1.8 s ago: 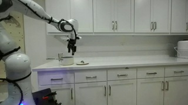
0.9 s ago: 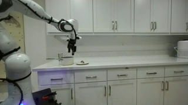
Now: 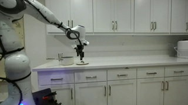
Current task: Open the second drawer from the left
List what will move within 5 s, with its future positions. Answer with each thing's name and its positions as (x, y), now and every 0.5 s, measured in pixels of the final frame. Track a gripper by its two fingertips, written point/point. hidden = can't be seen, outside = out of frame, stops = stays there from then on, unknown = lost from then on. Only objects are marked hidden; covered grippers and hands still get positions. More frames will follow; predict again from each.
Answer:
gripper: (81, 60)/(78, 56) (85, 65)/(82, 61) (85, 67)/(83, 62) (86, 69)/(85, 63) (87, 73)/(86, 67) (88, 76)/(87, 70) (89, 78)/(88, 72) (90, 80)/(89, 74) (90, 82)/(88, 76) (91, 81)/(88, 76) (92, 79)/(89, 74)

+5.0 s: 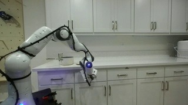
white drawer with metal handle: (91, 76) (91, 76) (91, 76) (91, 76) (91, 76) (91, 77) (91, 79) (91, 81) (92, 82) (92, 84) (92, 84)
gripper: (92, 79)/(89, 74) (94, 82)/(91, 76) (93, 82)/(91, 78) (92, 79)/(91, 78) (92, 79)/(91, 78) (92, 79)/(92, 78) (93, 83)/(92, 81) (94, 87)/(93, 86) (95, 85)/(95, 84) (95, 87)/(95, 86) (95, 91)/(94, 89)

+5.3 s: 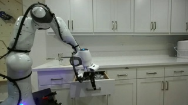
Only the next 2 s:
gripper: (95, 90)/(94, 86) (95, 85)/(93, 80) (95, 82)/(93, 78) stops

